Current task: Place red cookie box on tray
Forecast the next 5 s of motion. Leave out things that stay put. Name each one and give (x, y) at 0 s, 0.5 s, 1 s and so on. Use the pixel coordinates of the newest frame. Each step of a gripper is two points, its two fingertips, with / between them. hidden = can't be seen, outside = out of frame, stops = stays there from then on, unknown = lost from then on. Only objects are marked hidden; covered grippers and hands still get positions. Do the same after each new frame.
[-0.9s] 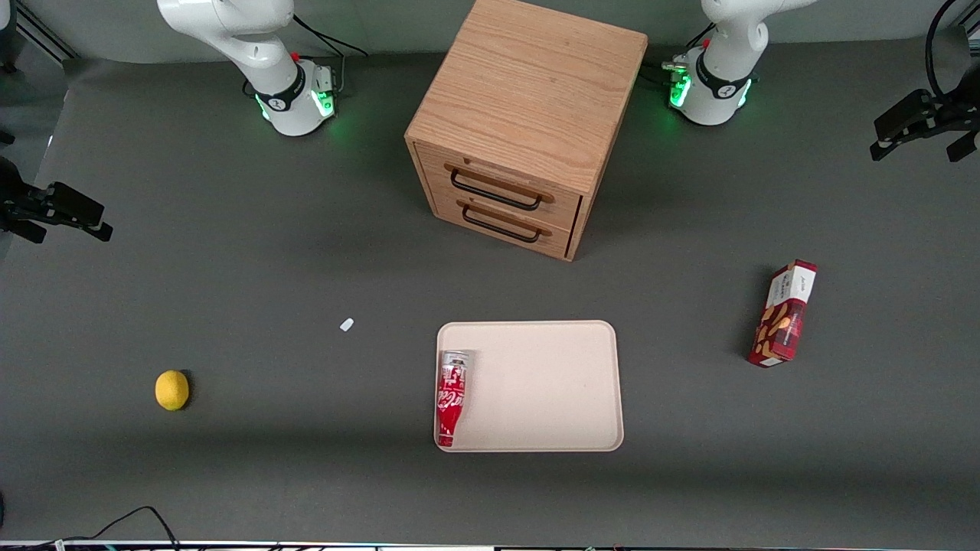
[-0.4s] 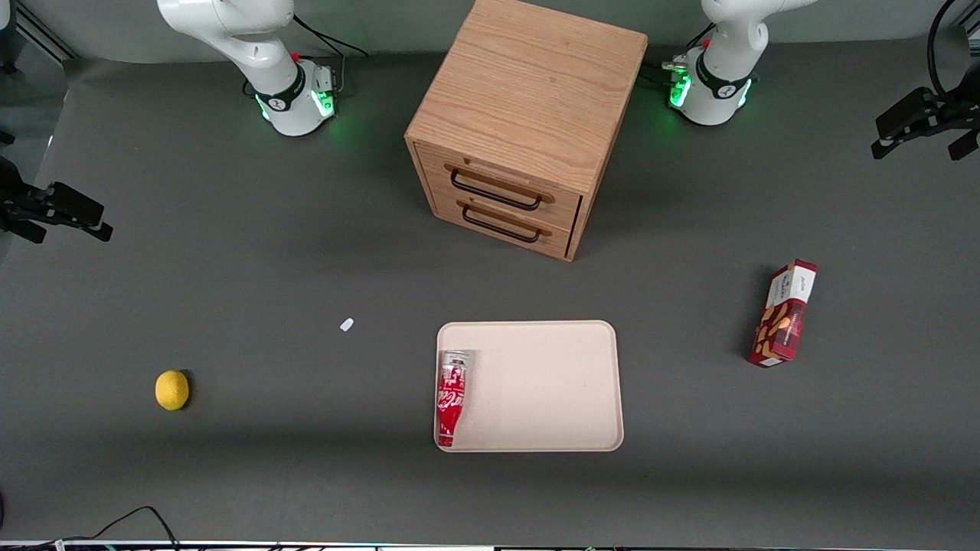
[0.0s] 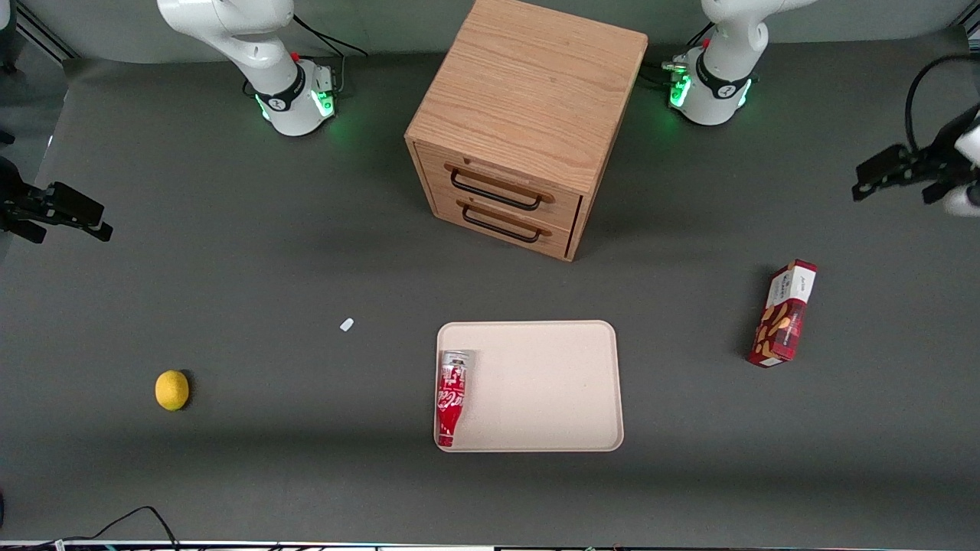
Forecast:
red cookie box: (782, 314) (782, 314) (782, 314) (782, 314) (782, 314) (786, 314) (804, 317) (802, 314) (744, 309) (666, 336) (610, 359)
gripper: (856, 195)/(922, 198) (808, 283)/(862, 294) (776, 310)/(823, 323) (762, 311)/(806, 324) (772, 315)/(788, 320) (776, 316)/(784, 319) (797, 321)/(805, 324) (807, 318)/(817, 320) (738, 315)/(747, 315) (628, 342)/(637, 342) (605, 367)/(613, 367)

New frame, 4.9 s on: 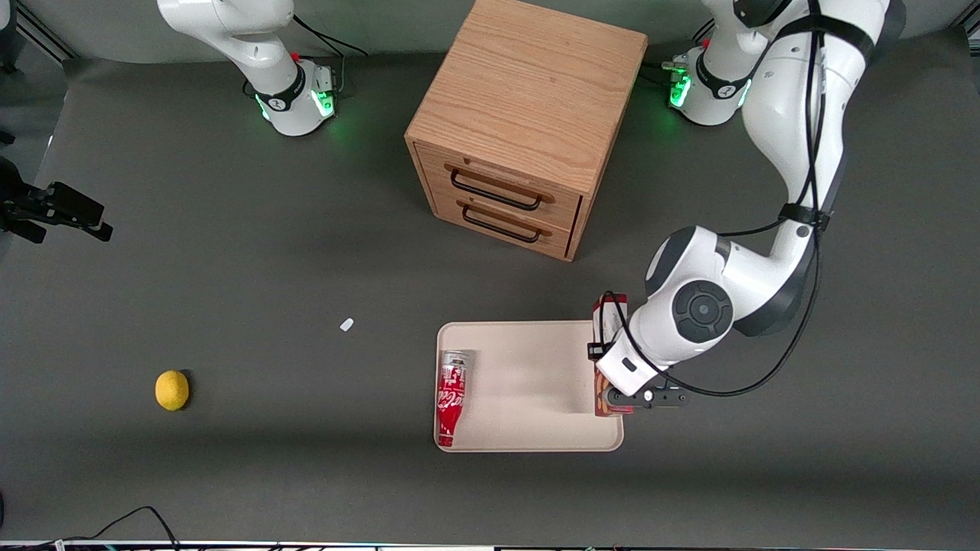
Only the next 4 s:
red cookie box: (611, 355) (606, 367) stops
gripper: (607, 361)/(615, 361) (599, 375)/(607, 375) (600, 376)/(608, 375) (595, 381)/(620, 381) (587, 386)/(631, 385) (613, 389)/(662, 383) (740, 309)/(798, 300) (844, 226)/(913, 223) (841, 189)/(910, 192)

